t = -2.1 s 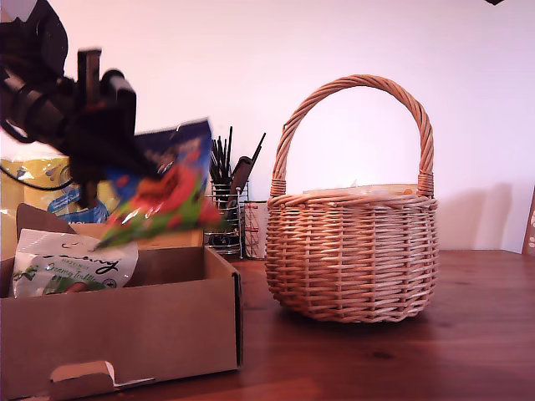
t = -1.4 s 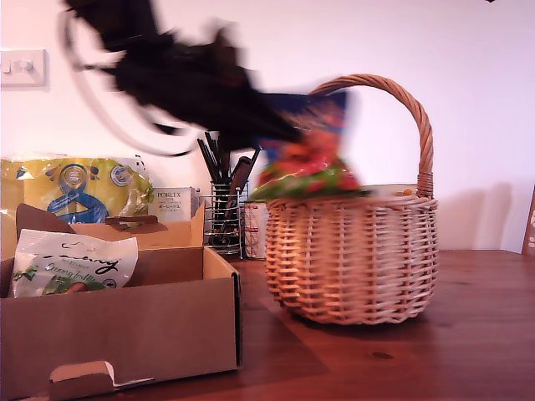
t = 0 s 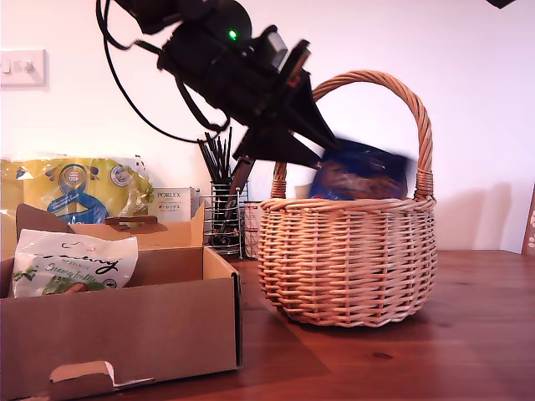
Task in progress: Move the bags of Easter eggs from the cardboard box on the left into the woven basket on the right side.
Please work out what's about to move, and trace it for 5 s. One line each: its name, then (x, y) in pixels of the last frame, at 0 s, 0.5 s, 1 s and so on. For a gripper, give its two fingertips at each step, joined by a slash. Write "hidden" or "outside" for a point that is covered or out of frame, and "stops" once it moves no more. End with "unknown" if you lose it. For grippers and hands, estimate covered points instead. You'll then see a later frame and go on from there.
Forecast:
blue Terry's chocolate egg bag: (356, 196) (345, 197) (333, 199) stops
white and green chocolate egg bag: (73, 282) (73, 282) (73, 282) (73, 282) (73, 282) (74, 286) (76, 295) (80, 289) (91, 258) (89, 294) (86, 301)
left gripper: (339, 148)/(323, 166) (288, 121)/(277, 132) (238, 93)/(232, 99) (133, 156)/(127, 160) (83, 236)/(81, 219) (71, 298)/(77, 256) (61, 321)/(75, 294) (70, 308)/(80, 295) (99, 255)/(104, 248) (116, 177)/(121, 171) (95, 256)/(99, 235)
right gripper: (500, 8)/(489, 1) (492, 11)/(481, 3) (484, 13)/(472, 5) (434, 38)/(424, 27) (426, 73)/(415, 61) (428, 73)/(417, 61) stops

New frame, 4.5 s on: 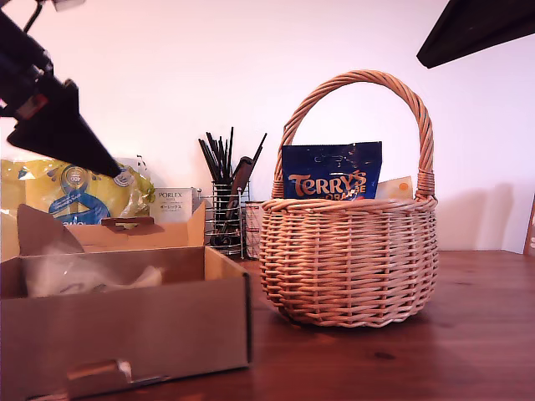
blue Terry's chocolate egg bag: (331, 199) (331, 199) (331, 199) (331, 199) (331, 199) (331, 199) (331, 199) (334, 203) (339, 211) hidden (342, 227)
white and green chocolate egg bag: (89, 294) (86, 301) (89, 304) (93, 304) (93, 295) (113, 242) (224, 100) (321, 117) (346, 166) (343, 192) (338, 202)
left gripper: (116, 177)/(121, 171) (95, 256)/(99, 235) (90, 304)/(104, 282) (98, 322)/(113, 307) (112, 307)/(117, 301) (126, 246)/(132, 239) (219, 92)/(224, 85) (323, 114)/(327, 108) (350, 166)/(354, 161) (345, 164)/(345, 161) (338, 98)/(325, 103)
right gripper: (428, 68)/(417, 57) (428, 68)/(417, 57) (428, 68)/(417, 57) (428, 68)/(417, 57) (428, 68)/(417, 57) (429, 68)/(418, 57) (444, 53)/(433, 42) (472, 5)/(465, 0) outside outside outside

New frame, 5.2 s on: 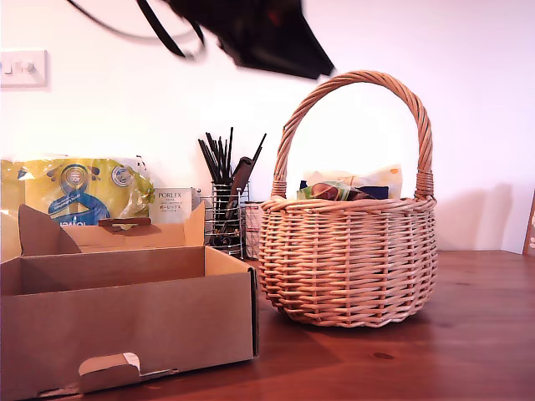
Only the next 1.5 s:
left gripper: (334, 72)/(318, 79) (236, 52)/(227, 56) (97, 8)/(90, 14) outside

